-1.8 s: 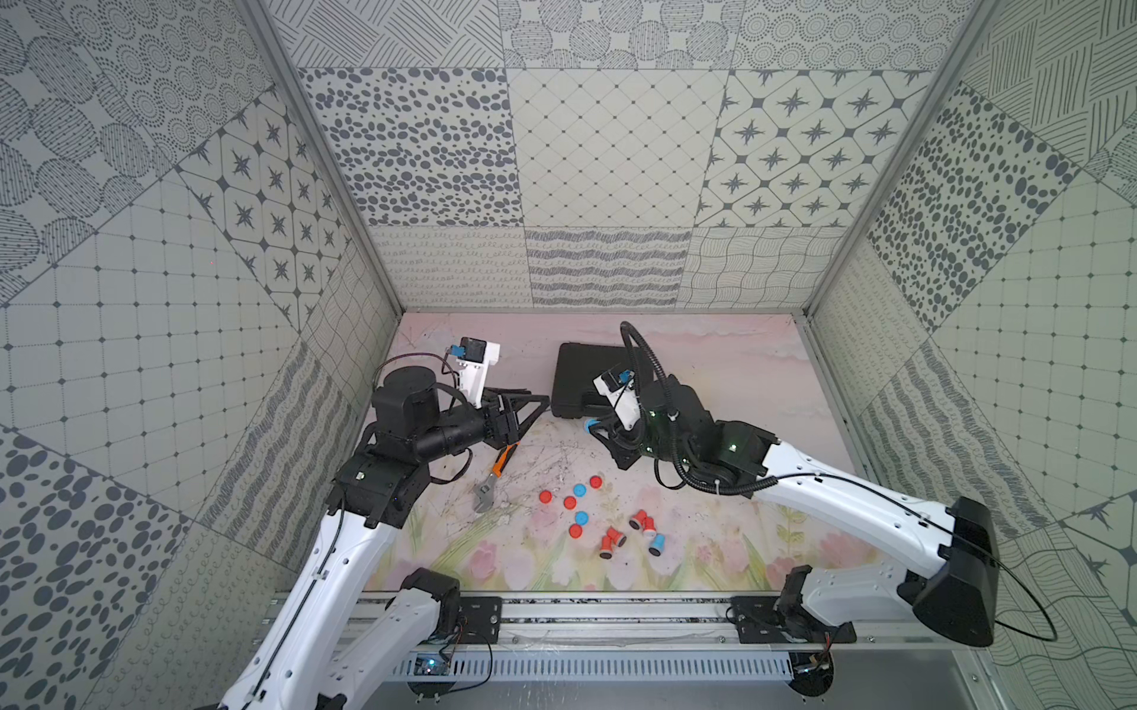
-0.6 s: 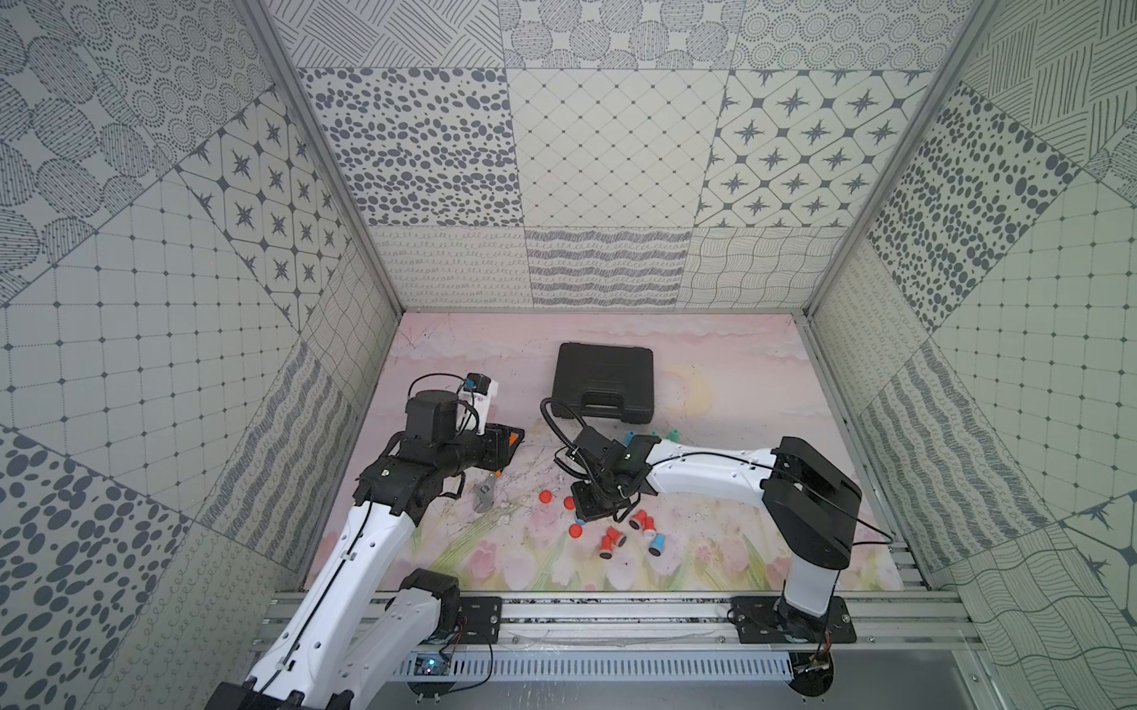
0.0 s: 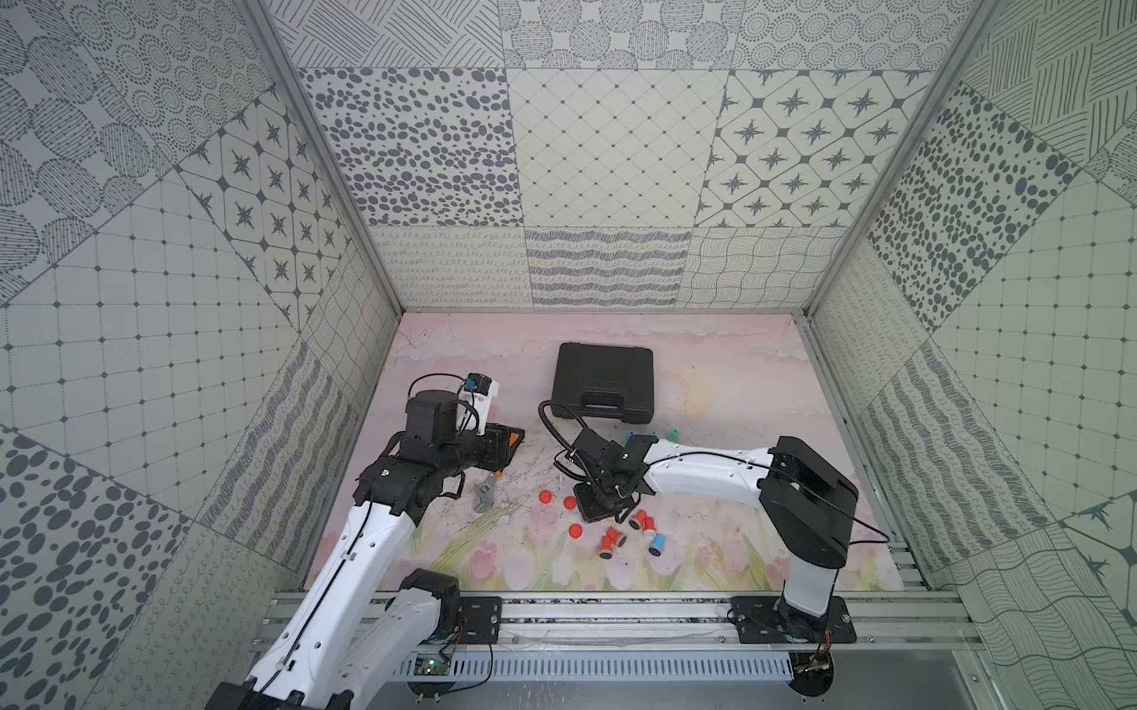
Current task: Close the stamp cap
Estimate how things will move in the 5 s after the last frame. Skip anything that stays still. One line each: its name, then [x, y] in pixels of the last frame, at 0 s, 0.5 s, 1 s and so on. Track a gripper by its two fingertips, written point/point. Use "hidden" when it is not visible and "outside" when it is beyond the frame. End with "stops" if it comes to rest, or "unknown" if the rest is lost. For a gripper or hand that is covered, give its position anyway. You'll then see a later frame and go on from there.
robot's right gripper: [584, 515]/[591, 513] [585, 517]/[592, 513] [596, 505]/[603, 502] [601, 438]/[608, 436] [605, 436]/[612, 434] [604, 435]/[614, 432] [613, 426]/[625, 423] [646, 495]/[660, 493] [660, 534]/[673, 539] [653, 538]/[664, 544] [649, 542]/[657, 546]

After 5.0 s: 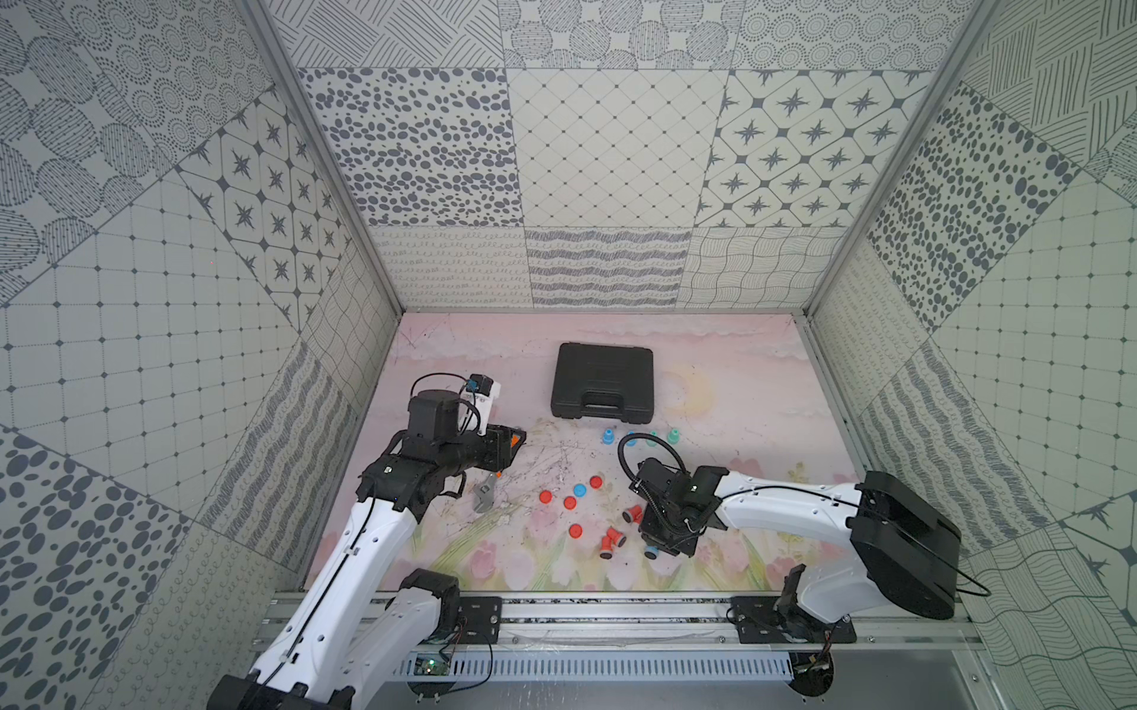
blue stamp: [652, 547] [644, 505] [636, 462] hidden hidden [625, 422] [620, 429] [613, 438] stops
robot's left gripper: [502, 431]/[525, 436] [514, 429]/[536, 434] [577, 434]/[596, 443] [617, 439]/[634, 447] [628, 434]/[637, 437] [625, 428]/[634, 432] [615, 426]/[622, 436] [609, 435]/[614, 449] [611, 438]/[616, 452] [612, 439]/[617, 453] [607, 431]/[615, 456]
robot's right gripper: [649, 542]/[657, 546] [650, 507]/[657, 512] [633, 450]/[638, 456] [630, 427]/[632, 435] [632, 425]/[634, 432] [630, 417]/[635, 430] [628, 409]/[634, 418] [622, 426]/[624, 430] [616, 438]/[618, 441] stops

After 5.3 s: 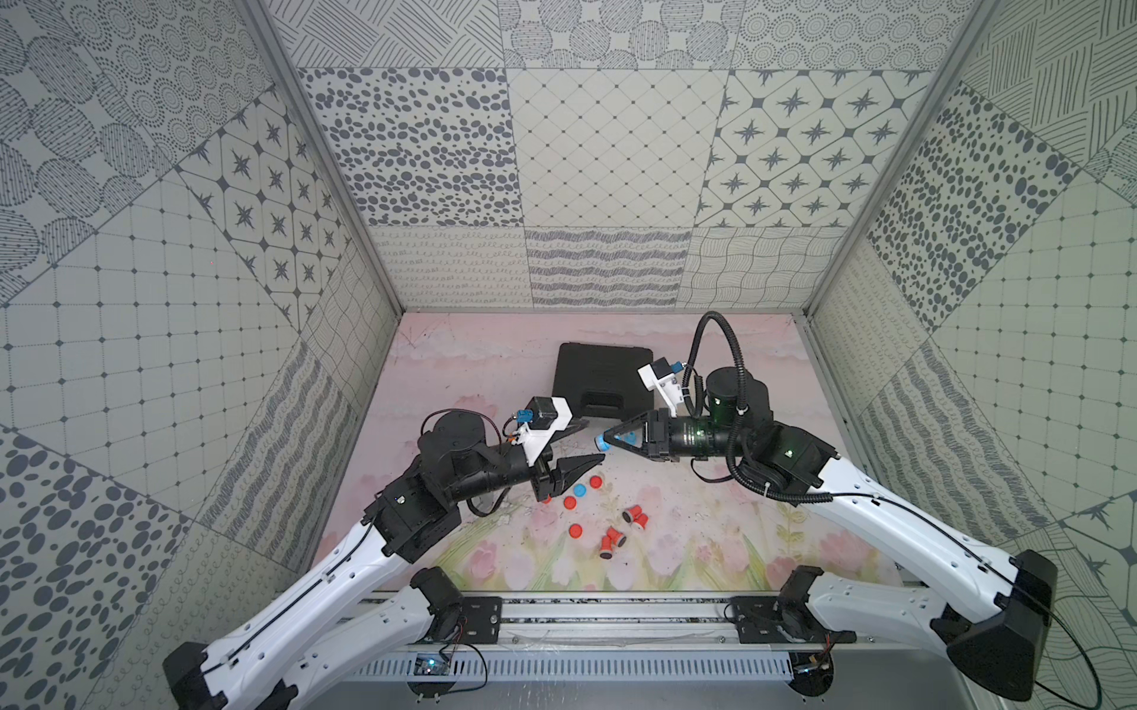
blue stamp: [606, 442] [585, 458] [574, 469] hidden hidden hidden hidden hidden hidden hidden hidden
robot's left gripper: [588, 424]/[602, 455] [534, 408]/[554, 424] [502, 408]/[525, 416] [492, 415]/[517, 421] stops
robot's right gripper: [604, 438]/[607, 439] [579, 455]/[586, 454] [568, 470]/[576, 468] [570, 477]/[577, 476] [576, 486]/[583, 484] [577, 487]/[584, 485] [576, 490]/[583, 486] [580, 482]/[587, 479] [571, 426]/[578, 423] [576, 428]/[583, 424] [579, 436]/[590, 431]

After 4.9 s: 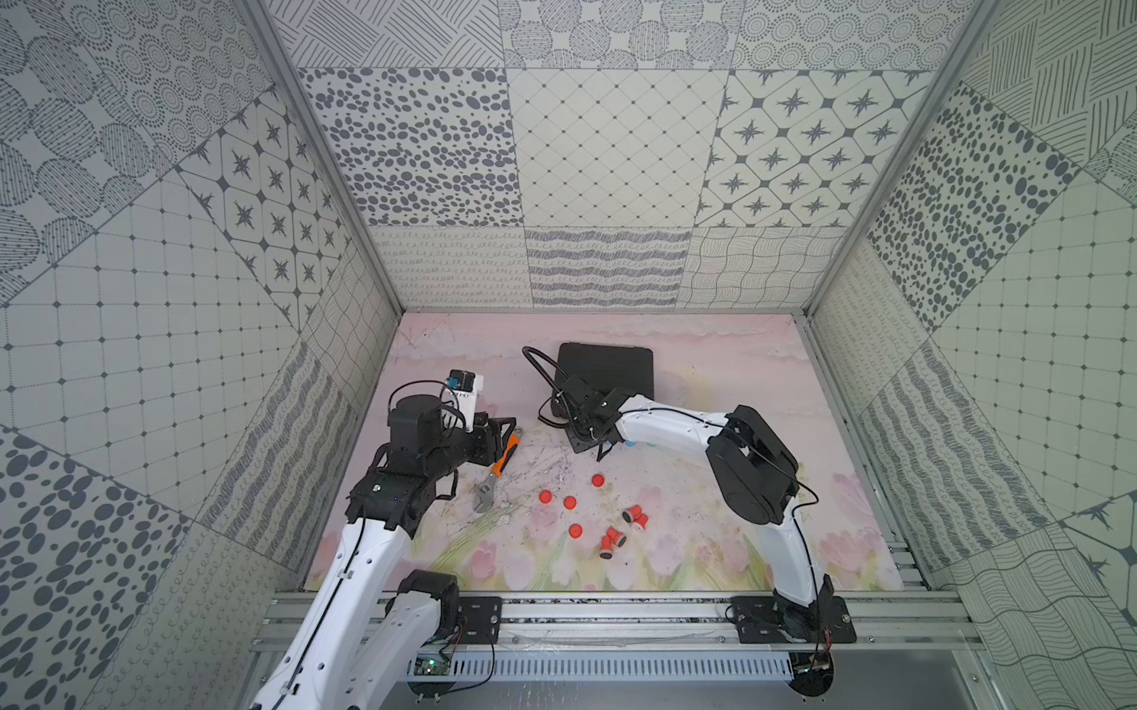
red stamp: [616, 536] [616, 536] [616, 536] [616, 536] hidden [616, 536] [616, 536] [616, 536] [616, 522] [615, 509] [615, 495]
robot's right gripper: [580, 435]/[589, 431] [578, 437]/[592, 431] [587, 427]/[602, 421] [609, 489]/[623, 481] [608, 537]/[621, 525] [606, 536]/[617, 526] [607, 538]/[617, 528] [606, 536]/[615, 527] [607, 537]/[616, 529] [609, 536]/[615, 530] [608, 488]/[616, 486]

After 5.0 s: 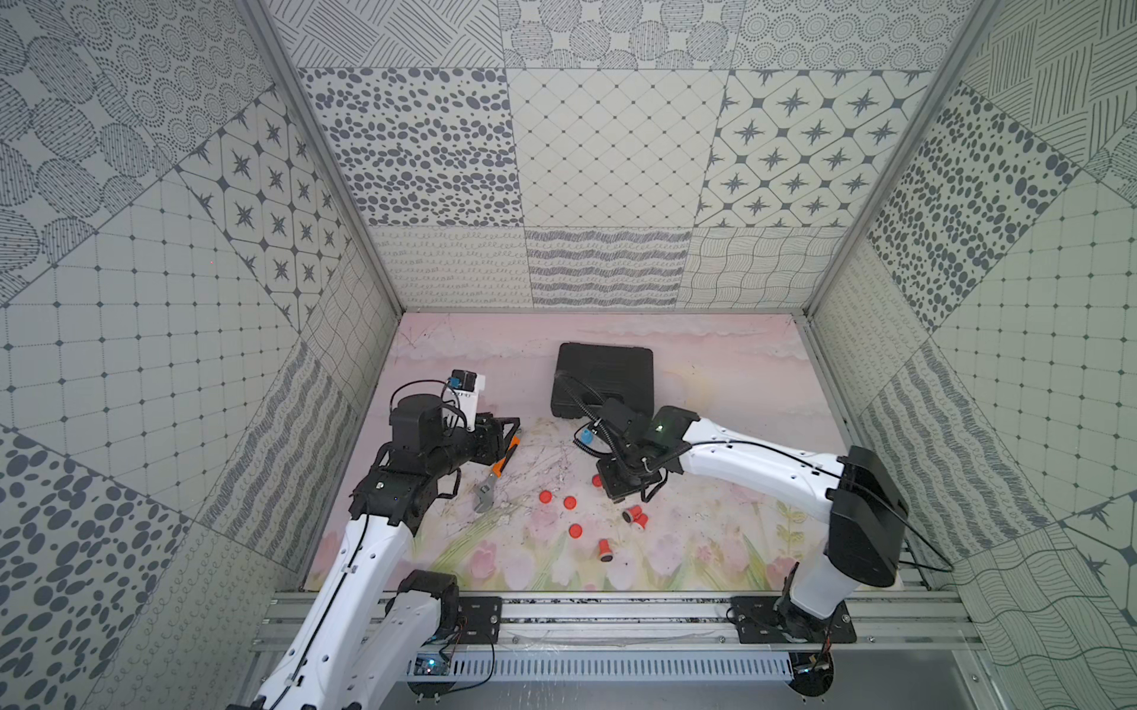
red stamp: [615, 495] [598, 432] [592, 398] [590, 389] [590, 387] [587, 389] [583, 411] [579, 428] [579, 430] [586, 428] [596, 434]
robot's left gripper: [494, 417]/[518, 421] [538, 412]/[559, 421] [573, 403]/[594, 414] [586, 391]/[601, 399] [589, 389]/[598, 393] [587, 387]/[596, 394] [578, 408]/[585, 422] [580, 421]/[585, 436] [581, 423]/[586, 438] [571, 408]/[587, 451] [543, 393]/[569, 428]
robot's right gripper: [608, 488]/[616, 486] [595, 418]/[600, 422] [592, 383]/[594, 389] [591, 383]/[593, 389] [592, 381]/[594, 387] [599, 371]/[603, 383] [599, 391]/[603, 398] [583, 425]/[586, 428] [581, 429]/[583, 431] [582, 429]/[585, 430] [597, 424]/[603, 425]

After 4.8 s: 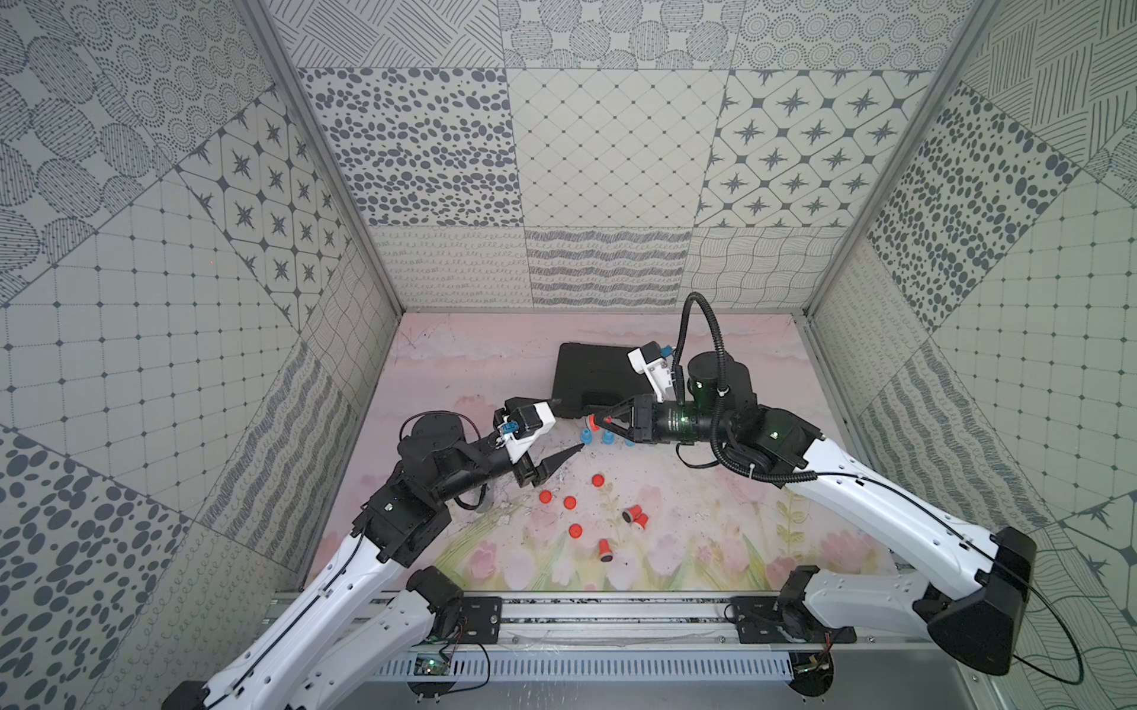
red stamp: [597, 422] [593, 451] hidden hidden hidden hidden hidden hidden hidden hidden hidden
robot's left gripper: [560, 402]/[581, 443] [516, 386]/[544, 406] [502, 396]/[533, 408] [494, 399]/[527, 409] stops
robot's right gripper: [595, 420]/[599, 421] [589, 448]/[596, 447] [588, 467]/[595, 465] [591, 477]/[598, 475] [593, 478]/[600, 476] [593, 475]/[600, 473] [598, 473]/[605, 471] [600, 474]/[607, 472] [599, 478]/[606, 475] [593, 479]/[600, 476] [565, 456]/[572, 453]

